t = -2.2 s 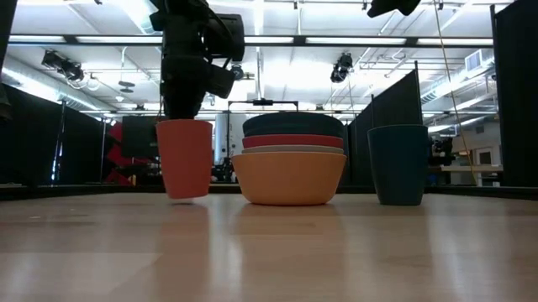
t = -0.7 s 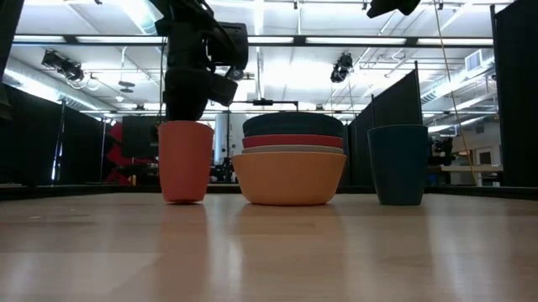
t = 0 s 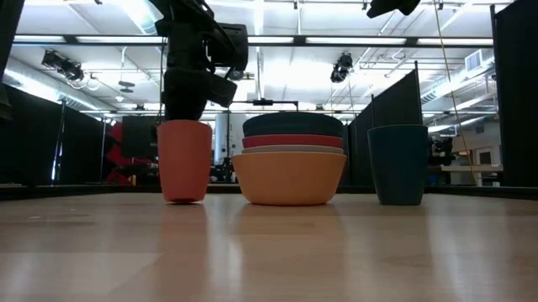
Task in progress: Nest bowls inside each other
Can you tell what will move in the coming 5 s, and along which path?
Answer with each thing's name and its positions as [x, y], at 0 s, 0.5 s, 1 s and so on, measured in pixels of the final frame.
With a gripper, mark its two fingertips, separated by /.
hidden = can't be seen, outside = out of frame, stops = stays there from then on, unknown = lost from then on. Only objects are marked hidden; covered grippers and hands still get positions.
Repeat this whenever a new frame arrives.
robot's left gripper: [185, 154]/[185, 153] [193, 140]/[194, 139] [205, 120]/[205, 117] [218, 44]/[217, 40] outside outside [137, 7]/[137, 7] [131, 29]/[131, 29] [132, 44]/[132, 44] [134, 54]/[134, 54] [133, 64]/[133, 64]
robot's right gripper: [372, 7]/[370, 14] [370, 11]/[368, 19] [370, 12]/[367, 20] outside/[375, 4] outside outside [417, 17]/[417, 17] [421, 29]/[421, 29] [422, 37]/[422, 37] [418, 54]/[418, 54] [416, 65]/[416, 65]

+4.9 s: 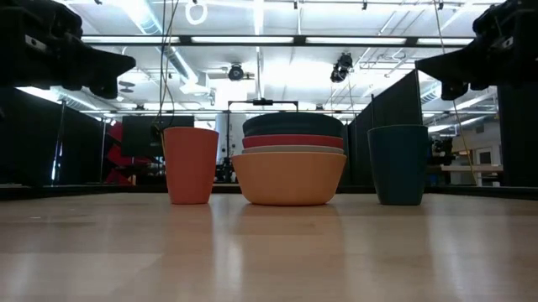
robot's right gripper: [416, 65]/[416, 65] [415, 72]/[415, 72] [413, 79]/[413, 79] stops

